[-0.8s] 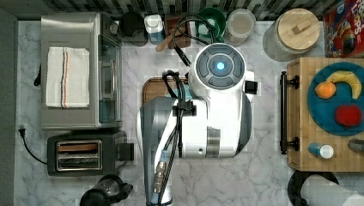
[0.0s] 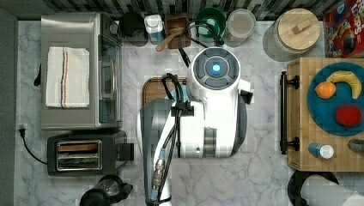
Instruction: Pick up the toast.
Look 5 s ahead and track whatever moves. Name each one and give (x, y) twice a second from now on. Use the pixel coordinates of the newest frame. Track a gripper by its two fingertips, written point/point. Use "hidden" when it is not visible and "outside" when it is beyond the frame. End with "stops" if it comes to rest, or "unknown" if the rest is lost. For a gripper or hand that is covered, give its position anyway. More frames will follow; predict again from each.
brown toast slice: (77, 148) hidden hidden hidden (77, 148) (77, 148) (77, 148) (77, 148) (77, 148) (75, 148) (67, 148)
gripper: (204, 104)/(201, 99) (181, 116)/(180, 111) (140, 121)/(140, 115) (100, 141)/(98, 128) (66, 156)/(61, 126) (66, 158)/(64, 127) (70, 157)/(73, 128) (70, 157)/(74, 129) (70, 152)/(73, 135) (73, 153)/(75, 145) (72, 152)/(73, 147)

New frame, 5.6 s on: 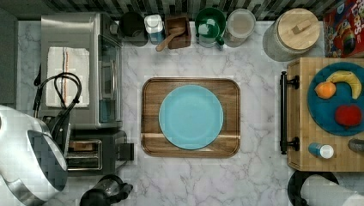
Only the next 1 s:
gripper: (57, 148)/(58, 142) (68, 143)/(68, 137) (139, 116)/(139, 109)

